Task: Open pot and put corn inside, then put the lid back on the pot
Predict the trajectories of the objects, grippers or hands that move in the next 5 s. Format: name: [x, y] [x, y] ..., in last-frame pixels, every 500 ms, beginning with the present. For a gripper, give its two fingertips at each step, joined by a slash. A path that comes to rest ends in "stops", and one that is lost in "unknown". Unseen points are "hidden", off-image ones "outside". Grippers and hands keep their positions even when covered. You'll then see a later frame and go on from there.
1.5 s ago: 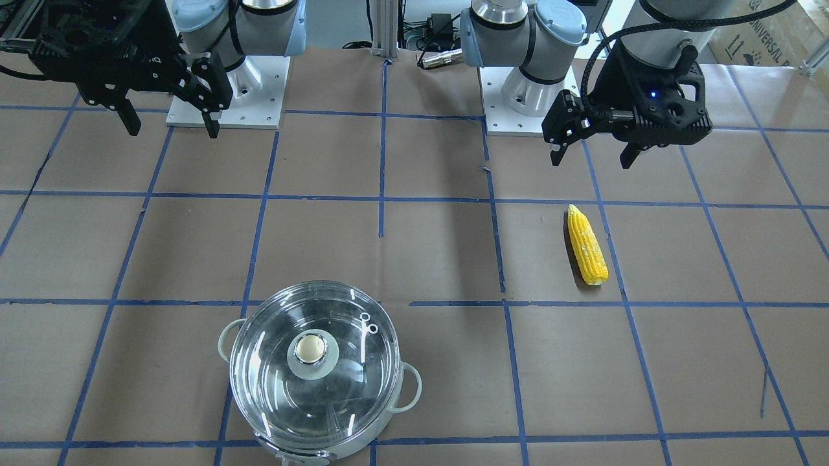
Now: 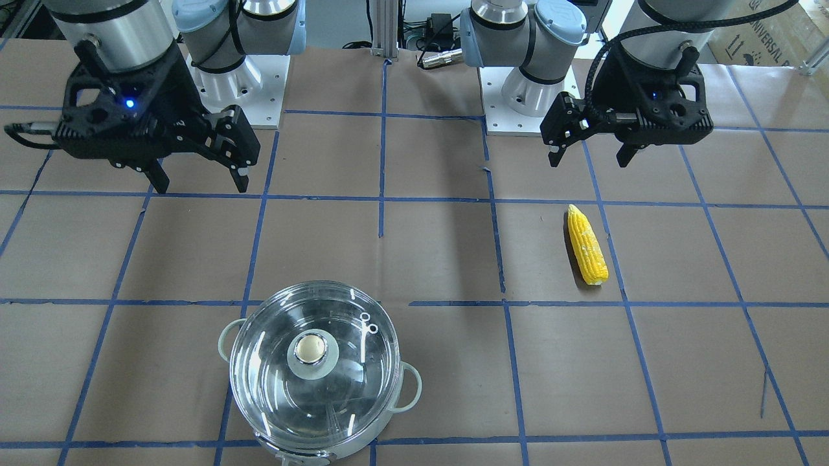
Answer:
glass pot lid: [315, 364] [315, 364] [315, 364] [315, 364] [315, 364] [314, 364] [313, 363] [311, 361] [274, 349] [231, 294] [198, 209]
robot's left gripper: [617, 163]/[555, 163] [618, 163]/[556, 163] [616, 161]/[554, 161] [610, 159]/[547, 158] [613, 163]/[550, 162] [612, 162]/[549, 162] [612, 160]/[549, 159] [613, 159]/[549, 158] [610, 156]/[548, 154] [632, 187]/[579, 183] [625, 225]/[580, 221]
robot's right gripper: [244, 192]/[171, 193] [308, 283]/[235, 285] [334, 358]/[265, 360] [338, 371]/[275, 372] [341, 363]/[282, 365] [339, 361]/[283, 363] [328, 361]/[294, 362] [327, 360]/[293, 361] [300, 349]/[263, 350] [216, 288]/[174, 288] [203, 195]/[161, 194]

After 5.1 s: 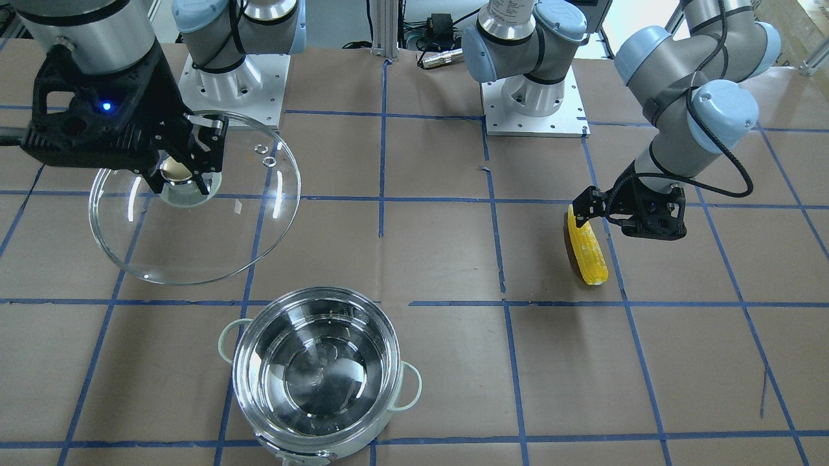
glass pot lid: [194, 198] [200, 170] [205, 148] [209, 142] [212, 138] [211, 138] [211, 138] [211, 138] [211, 138] [212, 149] [212, 168]
yellow corn cob: [587, 245] [587, 245] [588, 245] [590, 247] [575, 251] [524, 258] [449, 296] [371, 336] [346, 358] [343, 367] [341, 370]
robot's left gripper: [624, 227]/[579, 223] [625, 245]/[582, 242] [613, 259]/[574, 256] [601, 260]/[580, 258] [589, 266]/[579, 266] [536, 273]/[526, 272] [447, 293]/[435, 291] [372, 344]/[360, 342] [349, 364]/[335, 361] [387, 380]/[328, 372] [483, 359]/[415, 355]
robot's right gripper: [205, 188]/[163, 187] [207, 146]/[170, 144] [213, 137]/[178, 135] [220, 129]/[186, 127] [218, 124]/[183, 122] [218, 125]/[183, 123] [218, 124]/[182, 123] [218, 124]/[182, 123] [218, 124]/[182, 123] [218, 125]/[182, 124] [217, 139]/[181, 137]

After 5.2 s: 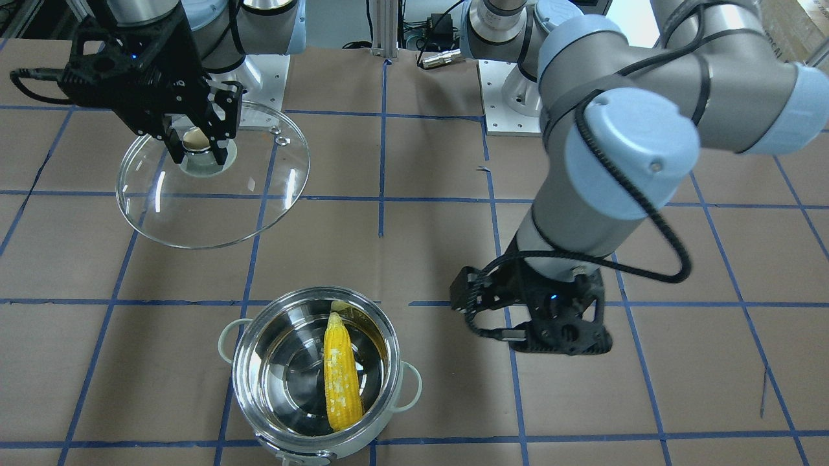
glass pot lid: [212, 176] [245, 246] [277, 315] [295, 341] [307, 352] [309, 354] [311, 356] stops
robot's left gripper: [533, 322]/[465, 320] [609, 201]/[544, 200] [621, 141]/[554, 140] [618, 130]/[552, 129] [625, 130]/[558, 131] [615, 145]/[551, 146] [610, 152]/[547, 153] stops
robot's right gripper: [221, 162]/[184, 161] [270, 238]/[234, 237] [293, 313]/[257, 313] [305, 345]/[271, 345] [315, 348]/[282, 349] [320, 349]/[287, 350] [323, 353]/[290, 354] [325, 353]/[292, 354] [326, 352]/[293, 354] [330, 358]/[289, 360] [336, 356]/[265, 359]

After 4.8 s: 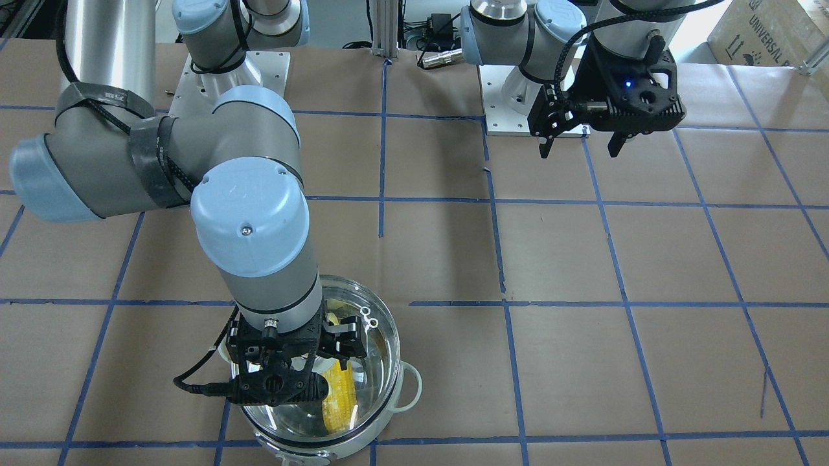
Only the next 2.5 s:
robot's right gripper: [340, 361]/[273, 364] [320, 334]/[245, 335] [250, 269]/[172, 269] [216, 180]/[144, 178] [217, 129]/[147, 127] [217, 122]/[147, 119]

